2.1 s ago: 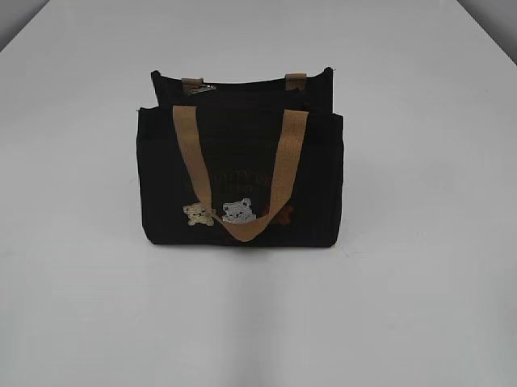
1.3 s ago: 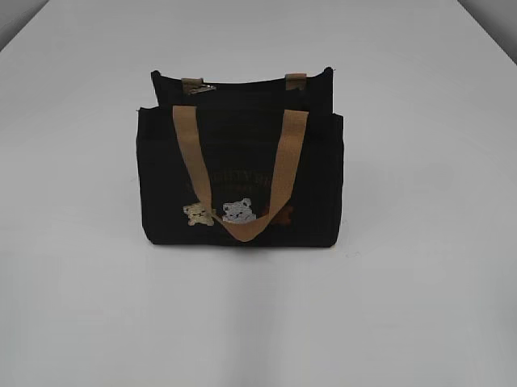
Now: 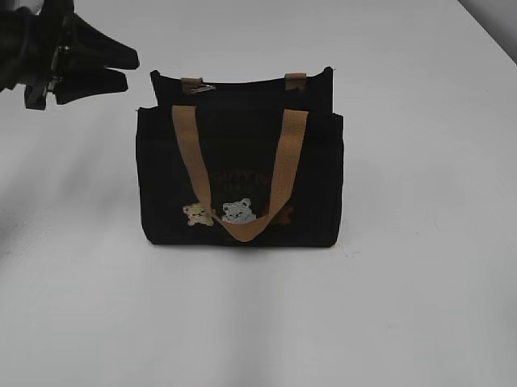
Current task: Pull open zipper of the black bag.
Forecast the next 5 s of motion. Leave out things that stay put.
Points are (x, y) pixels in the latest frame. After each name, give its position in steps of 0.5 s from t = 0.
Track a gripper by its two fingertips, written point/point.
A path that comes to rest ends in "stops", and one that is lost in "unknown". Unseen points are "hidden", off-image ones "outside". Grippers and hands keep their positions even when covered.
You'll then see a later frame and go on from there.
robot's left gripper: (131, 77)/(141, 60) (137, 92)/(148, 81) (143, 101)/(153, 103) (172, 117)/(184, 130) (179, 138)/(181, 139) (177, 138)/(179, 139) stops
robot's right gripper: outside outside outside outside outside outside outside/(261, 13) (182, 44)/(216, 62) (169, 89)/(202, 102) (166, 95)/(185, 101) (169, 112)/(177, 113)

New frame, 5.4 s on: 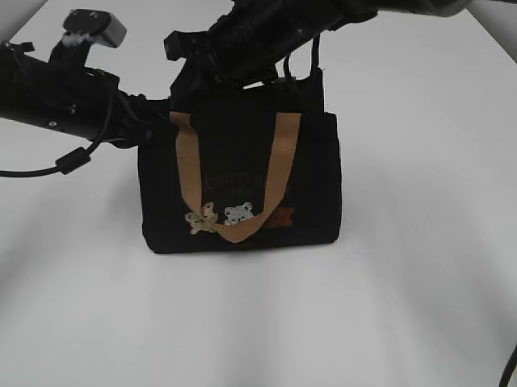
black tote bag with tan handles: (239, 165) (264, 160) (278, 162) (275, 159) (271, 156) (264, 159) (255, 163) (251, 165) stops
robot's left gripper: (174, 135)/(176, 136) (190, 131)/(192, 132) (202, 127)/(203, 128) (198, 122)/(200, 123) (196, 121)/(197, 122) (179, 132)/(180, 133) stops
robot's right gripper: (168, 97)/(175, 98) (224, 77)/(231, 79) (253, 73)/(258, 76) (245, 58)/(250, 61) (241, 54)/(247, 58) outside/(257, 4) (223, 33)/(232, 41) (216, 56)/(238, 76) (196, 68)/(217, 89) (209, 68)/(230, 78) (207, 87)/(228, 95)

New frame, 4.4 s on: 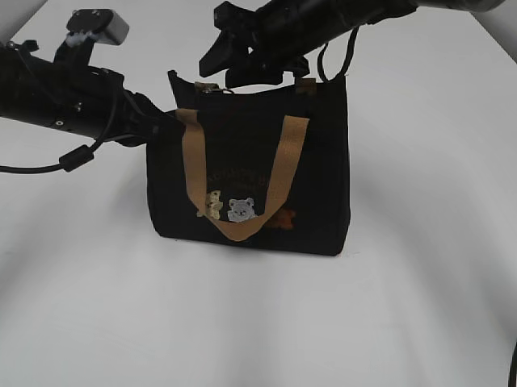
robot's left gripper: (179, 133)/(180, 134) (179, 133)/(181, 134) (179, 134)/(181, 134) (179, 134)/(181, 135) (179, 134)/(180, 134) (178, 133)/(180, 134) (178, 130)/(180, 131) (101, 53)/(123, 51) outside outside outside
robot's right gripper: (205, 71)/(226, 83) (207, 81)/(228, 90) (213, 90)/(223, 94) (221, 90)/(221, 90) (250, 78)/(250, 78) (329, 82)/(329, 82) (338, 73)/(341, 72) (354, 38)/(385, 33) (468, 144)/(508, 136) outside outside

